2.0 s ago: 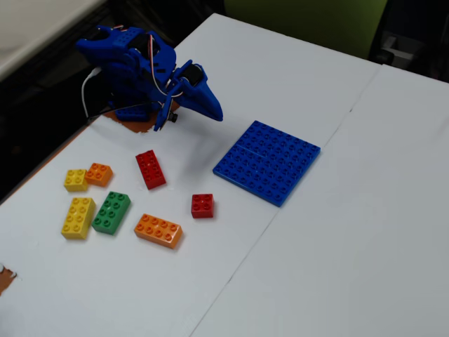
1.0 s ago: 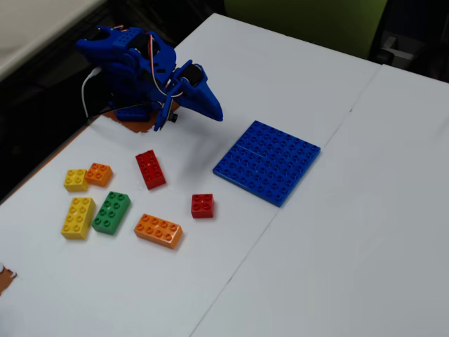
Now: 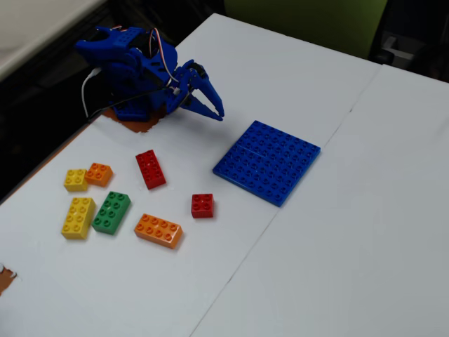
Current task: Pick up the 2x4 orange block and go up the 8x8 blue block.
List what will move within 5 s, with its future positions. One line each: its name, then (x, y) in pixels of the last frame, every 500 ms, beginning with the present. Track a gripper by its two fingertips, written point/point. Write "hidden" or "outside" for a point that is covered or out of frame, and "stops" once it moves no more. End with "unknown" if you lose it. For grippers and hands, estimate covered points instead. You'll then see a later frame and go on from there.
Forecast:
orange 2x4 block: (159, 230) (159, 230) (159, 230) (159, 230) (159, 230) (159, 230) (160, 229) (161, 228) (151, 207) (156, 141) (216, 84)
gripper: (221, 128)/(221, 127) (206, 126)/(207, 126) (182, 143)/(184, 140) (168, 168)/(183, 152) (148, 209)/(172, 183) (148, 241)/(171, 213) (154, 247)/(177, 218) (155, 247)/(177, 220) (153, 226)/(164, 213) (146, 147)/(160, 137) (218, 95)/(235, 84)

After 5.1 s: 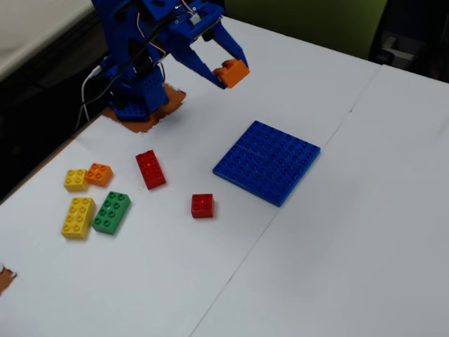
orange 2x4 block: (230, 74) (257, 83) (272, 120) (265, 130) (262, 131) (260, 133) (259, 134) stops
gripper: (231, 86)/(247, 74) (276, 103)/(288, 91) (273, 133)/(284, 122) (266, 143)/(275, 132) (263, 144)/(273, 132) (261, 145)/(271, 134) (260, 147)/(269, 135) (258, 148)/(269, 136) stops

